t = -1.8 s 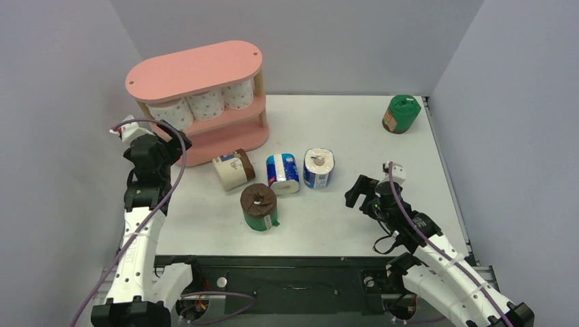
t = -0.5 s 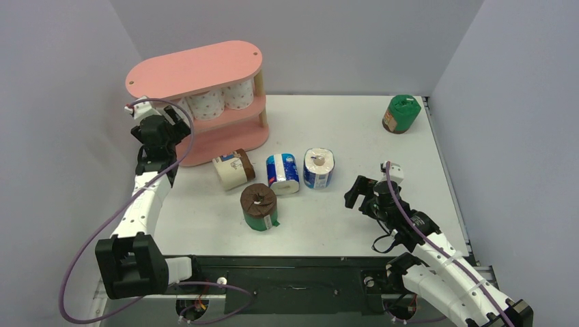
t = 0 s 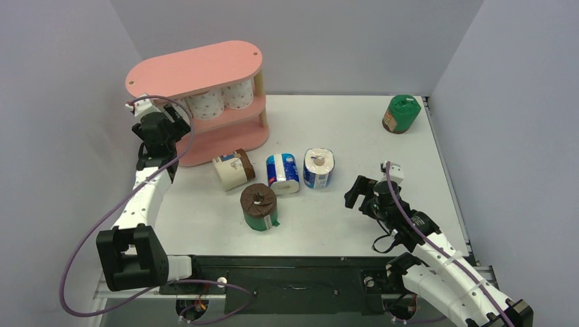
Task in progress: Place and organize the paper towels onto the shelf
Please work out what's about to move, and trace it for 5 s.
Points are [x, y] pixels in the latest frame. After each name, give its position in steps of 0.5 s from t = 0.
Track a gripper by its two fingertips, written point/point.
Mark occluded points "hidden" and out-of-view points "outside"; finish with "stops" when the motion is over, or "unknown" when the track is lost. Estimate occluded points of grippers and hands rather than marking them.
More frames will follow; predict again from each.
robot's left gripper: [161, 132]/[179, 120] [161, 130]/[180, 119] [163, 130]/[181, 118] [157, 131]/[177, 117] [151, 143]/[178, 126] [210, 153]/[240, 148] [215, 166]/[243, 159] [228, 179]/[255, 170] [219, 175]/[244, 164] [180, 139]/[204, 122] [185, 113]/[191, 90]
robot's right gripper: [346, 195]/[370, 201] [347, 195]/[371, 201] [346, 195]/[371, 201] [346, 195]/[371, 201] [346, 195]/[371, 201] [349, 194]/[374, 200] [356, 189]/[382, 197] [347, 167]/[371, 176] [333, 146]/[356, 155] [324, 138]/[345, 146] [334, 149]/[355, 156]

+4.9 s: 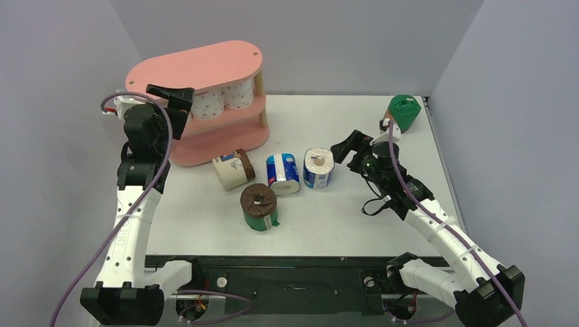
pink three-tier shelf: [199, 101] [199, 101] [199, 101] [199, 101] [199, 101] [201, 100] [203, 100] [205, 99] [208, 98] [214, 98] [214, 98]
robot's left gripper: [183, 113]/[191, 89] [177, 102]/[177, 82] [180, 100]/[180, 81] [179, 94]/[179, 81] [182, 89]/[181, 83] [183, 87]/[182, 82] [188, 85]/[187, 81] [193, 84]/[191, 80] [196, 84]/[194, 80] [201, 85]/[200, 82] [200, 85]/[199, 82]
robot's right gripper: [333, 147]/[354, 155] [341, 154]/[362, 161] [343, 157]/[366, 164] [344, 157]/[366, 164] [345, 159]/[367, 166] [345, 159]/[367, 166] [345, 159]/[367, 166] [345, 159]/[368, 166] [339, 155]/[362, 163] [303, 94]/[319, 107] [272, 68]/[283, 84]

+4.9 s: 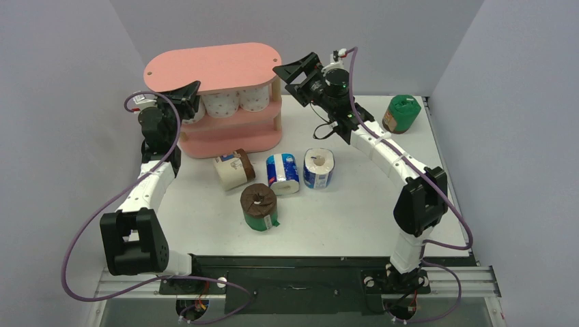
pink three-tier shelf: [214, 98] [214, 98] [214, 98] [220, 98] [231, 98] [259, 101] [275, 102] [282, 100] stops
robot's left gripper: [200, 86]/[199, 82] [199, 83]/[198, 80] [200, 83]/[198, 80] [200, 82]/[198, 79] [215, 82]/[214, 78] [241, 83]/[240, 79] [257, 83]/[257, 80] [265, 82]/[265, 78] [268, 86]/[266, 75] [261, 94]/[258, 71] [226, 135]/[236, 117]
robot's right gripper: [274, 69]/[285, 85] [265, 62]/[273, 76] [260, 70]/[265, 79] [263, 71]/[265, 76] [279, 75]/[282, 80] [305, 82]/[308, 88] [323, 83]/[327, 90] [331, 82]/[335, 88] [331, 82]/[335, 89] [333, 67]/[344, 86] [335, 133]/[353, 142]

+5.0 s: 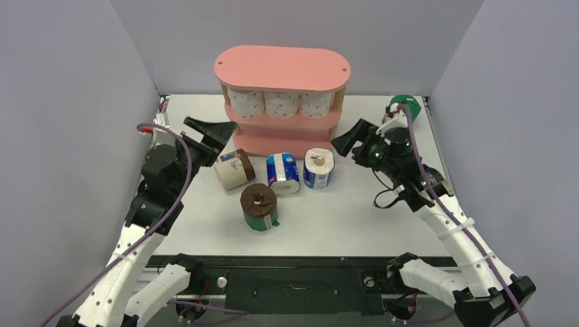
blue-wrapped paper roll: [318, 168] [318, 168] [318, 168] [318, 168] [318, 168] [324, 168] [342, 155] [351, 120] [352, 81] [347, 54] [342, 49]
robot's left gripper: [223, 139]/[235, 122] [219, 193]/[242, 182] [217, 196]/[240, 185] [224, 200]/[245, 190] [227, 203]/[248, 193] [229, 207]/[249, 196] stops
robot's right gripper: [334, 141]/[353, 148] [339, 170]/[361, 174] [326, 162]/[347, 167] [323, 162]/[339, 165] [323, 162]/[336, 165] [328, 164]/[335, 166] [352, 155]/[360, 157] [383, 119]/[392, 122] [369, 81]/[378, 85] [363, 48]/[372, 53] [351, 50]/[359, 54]

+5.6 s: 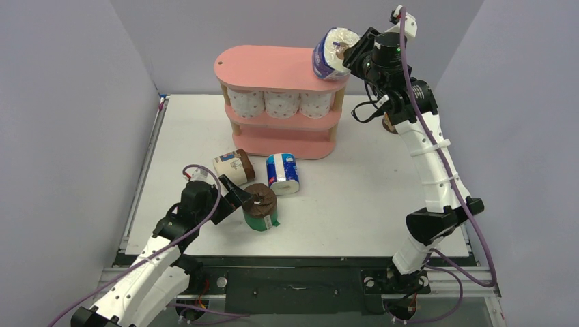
blue-wrapped paper roll: [336, 53] [335, 54] [333, 54] [331, 55] [329, 56] [328, 56] [326, 54] [321, 52] stops
robot's right gripper: [347, 52]/[356, 56] [347, 52]/[356, 57] [347, 48]/[359, 55] [345, 46]/[360, 55] [343, 45]/[360, 56] [335, 45]/[354, 56] [329, 45]/[346, 55] [322, 43]/[339, 53] [322, 44]/[342, 56] [335, 40]/[358, 53] [357, 103]/[382, 108]

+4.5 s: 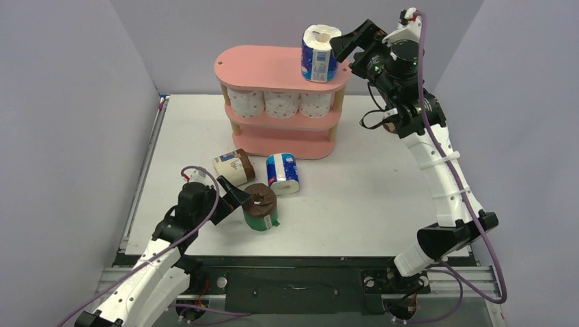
green and brown wrapped roll: [260, 207] [260, 207] [260, 207] [260, 207] [260, 207] [260, 207] [262, 208] [262, 200] [262, 187] [274, 179] [277, 183]
robot's left gripper: [232, 208]/[249, 195] [225, 203]/[243, 189] [208, 203]/[228, 186] [229, 209]/[252, 200] [229, 206]/[253, 197] [236, 207]/[258, 199] [243, 206]/[260, 201] [247, 202]/[257, 199] [245, 186]/[251, 184] [260, 176]/[260, 175] [261, 170]/[258, 170]
robot's right gripper: [333, 40]/[356, 53] [357, 95]/[381, 101] [346, 163]/[369, 168] [320, 185]/[343, 186] [306, 191]/[328, 191] [304, 190]/[326, 190] [306, 189]/[328, 189] [310, 190]/[333, 190] [321, 178]/[345, 179] [317, 179]/[334, 179] [313, 184]/[321, 177]

